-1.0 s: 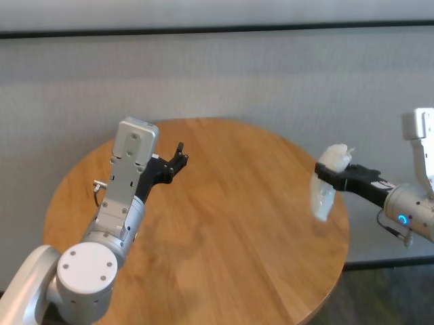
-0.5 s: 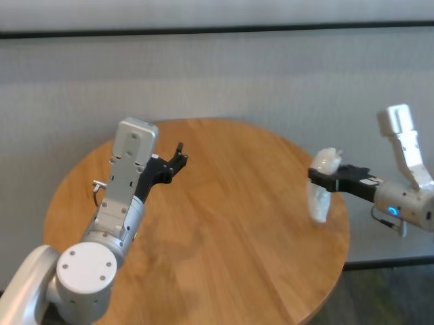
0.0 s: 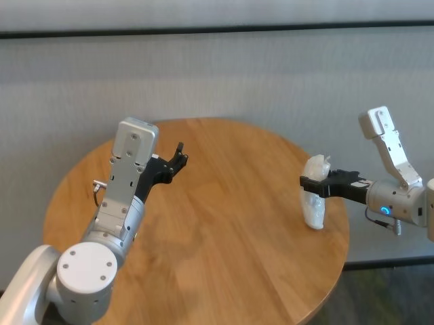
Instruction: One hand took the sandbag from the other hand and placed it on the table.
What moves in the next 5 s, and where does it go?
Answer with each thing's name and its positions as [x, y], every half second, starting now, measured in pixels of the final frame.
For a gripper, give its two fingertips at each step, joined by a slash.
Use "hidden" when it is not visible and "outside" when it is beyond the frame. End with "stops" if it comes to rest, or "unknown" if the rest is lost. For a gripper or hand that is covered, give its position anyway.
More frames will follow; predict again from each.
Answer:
robot's right gripper: [302, 174]/[320, 169] [300, 175]/[321, 169] [297, 175]/[324, 167] [297, 175]/[326, 167] [297, 175]/[326, 167] [296, 175]/[325, 166] [283, 162]/[313, 151] [246, 138]/[276, 120] [209, 128]/[240, 107] [195, 125]/[226, 103] [194, 125]/[225, 103]

